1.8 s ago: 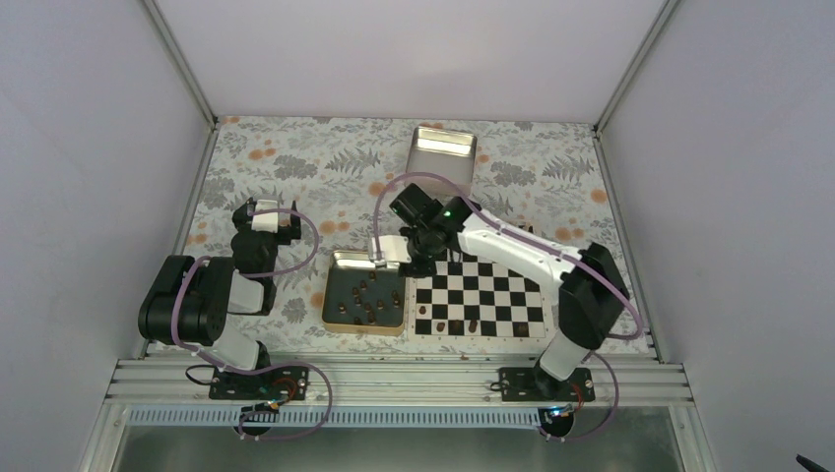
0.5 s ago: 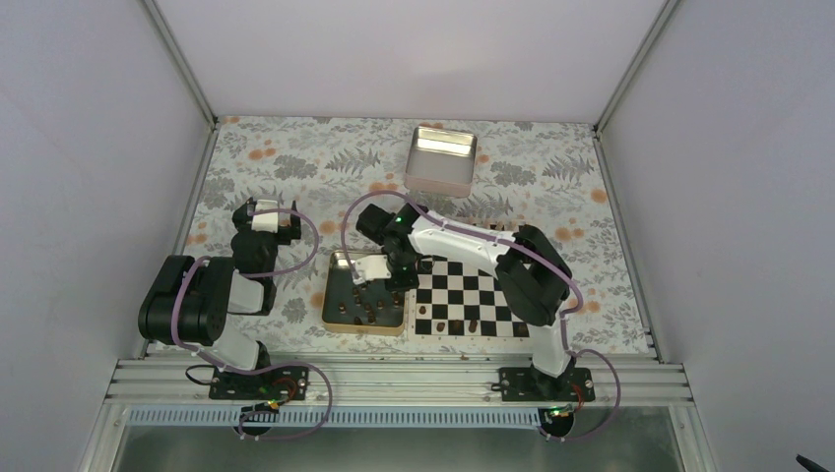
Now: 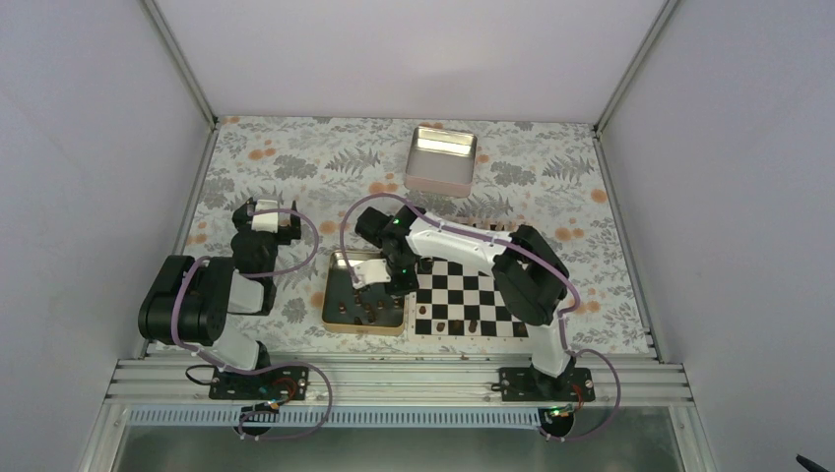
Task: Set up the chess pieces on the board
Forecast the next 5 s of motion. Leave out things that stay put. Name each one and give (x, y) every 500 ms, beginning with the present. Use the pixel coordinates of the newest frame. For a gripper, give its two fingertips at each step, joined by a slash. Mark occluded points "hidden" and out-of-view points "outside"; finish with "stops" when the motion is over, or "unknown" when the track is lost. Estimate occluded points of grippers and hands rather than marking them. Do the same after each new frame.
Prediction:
dark chess piece: (397, 303) hidden hidden hidden hidden hidden hidden hidden hidden (423, 326) (423, 326)
robot's right gripper: (396, 297)/(394, 288) (397, 306)/(395, 297) (399, 301)/(398, 296) (394, 300)/(393, 295) (393, 288)/(392, 283) (429, 313)/(428, 308) (424, 320)/(424, 315) (421, 322)/(420, 318) stops

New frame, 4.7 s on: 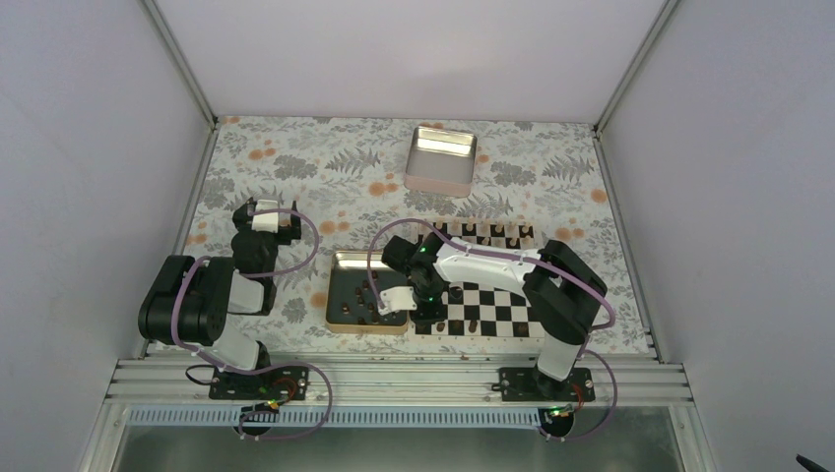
robot's right gripper: (421, 325)/(420, 320) (420, 325)/(418, 314) (378, 292)/(376, 279) (375, 313)/(372, 301) (377, 320)/(374, 308) (375, 319)/(372, 308) (373, 315)/(372, 311) (378, 292)/(377, 287) (462, 283)/(462, 279) (491, 316)/(491, 312) (488, 317)/(489, 313)

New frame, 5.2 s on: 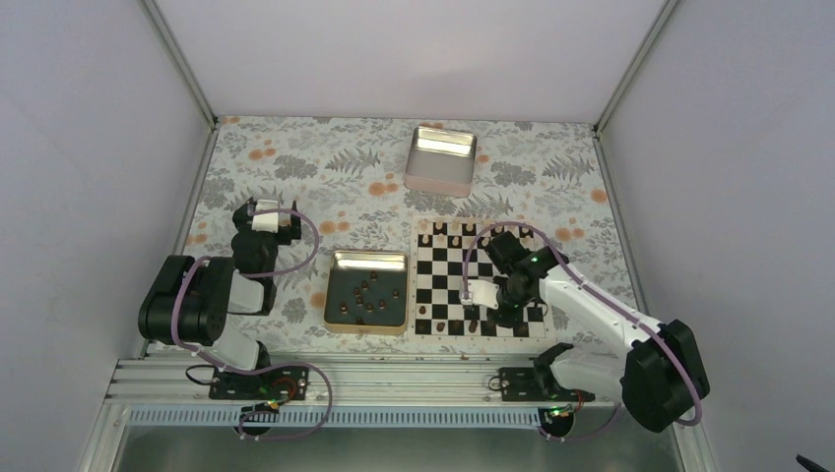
robot's right gripper: (491, 320)/(491, 316) (494, 329)/(493, 325) (490, 325)/(490, 320) (490, 325)/(490, 321) (492, 330)/(491, 315) (490, 316)/(489, 298) (422, 279)/(419, 260) (383, 285)/(379, 269) (381, 301)/(378, 292) (383, 307)/(380, 298) (381, 304)/(380, 301)

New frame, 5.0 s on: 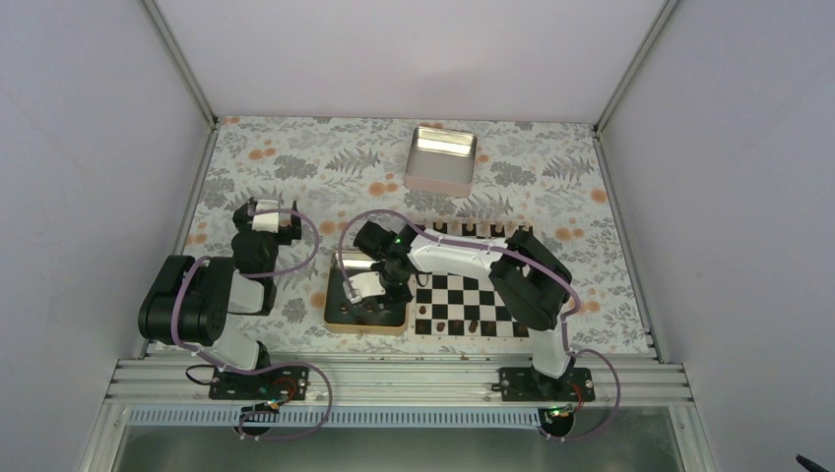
dark chess piece: (381, 305) hidden hidden hidden (455, 326) stops
robot's right gripper: (382, 305)/(380, 301) (388, 289)/(387, 285) (439, 301)/(439, 297) (439, 311)/(438, 307) (440, 314)/(439, 306) (428, 292)/(426, 279) (389, 284)/(386, 272) (381, 278)/(379, 266) (376, 279)/(374, 267) (374, 275)/(373, 271) (414, 257)/(414, 253)

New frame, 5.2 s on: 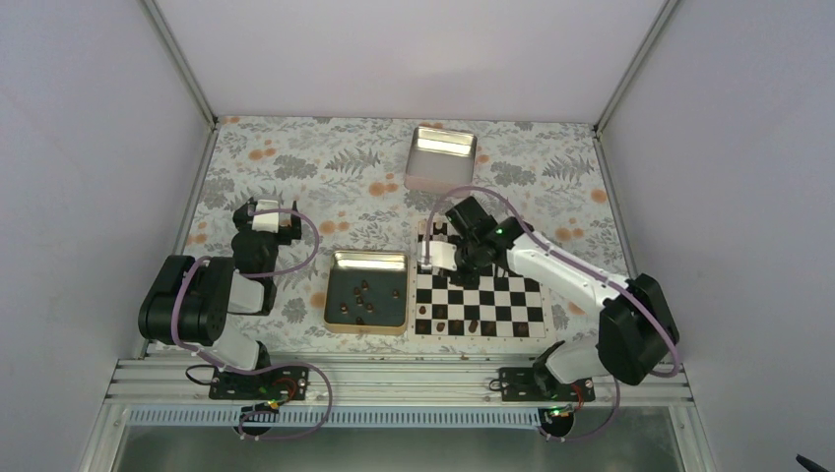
robot's right gripper: (443, 274)/(443, 270) (457, 304)/(456, 300) (457, 311)/(457, 306) (458, 315)/(457, 305) (454, 297)/(452, 283) (401, 274)/(398, 260) (396, 285)/(394, 273) (398, 293)/(396, 281) (395, 299)/(393, 288) (389, 289)/(388, 286) (428, 246)/(429, 242)

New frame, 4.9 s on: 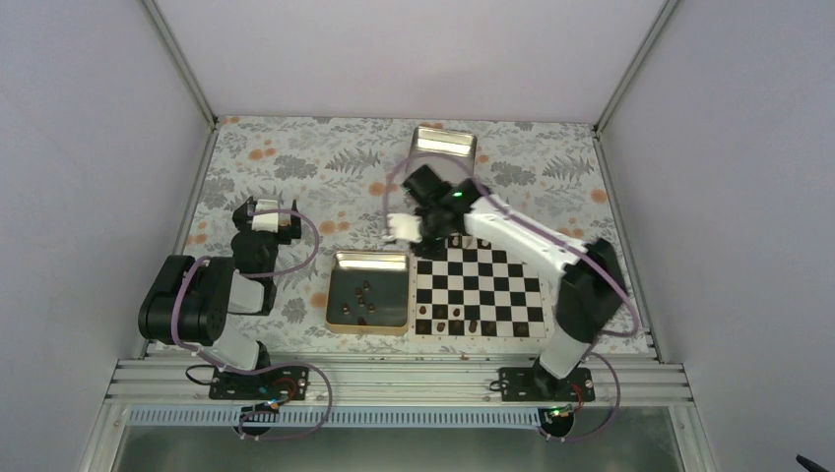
robot's right gripper: (414, 251)/(414, 246) (471, 289)/(471, 285) (466, 298)/(466, 294) (466, 306)/(466, 302) (468, 309)/(468, 306) (468, 312)/(468, 308) (469, 315)/(468, 306) (466, 307)/(466, 297) (424, 256)/(424, 243) (367, 275)/(365, 263) (344, 295)/(342, 283)

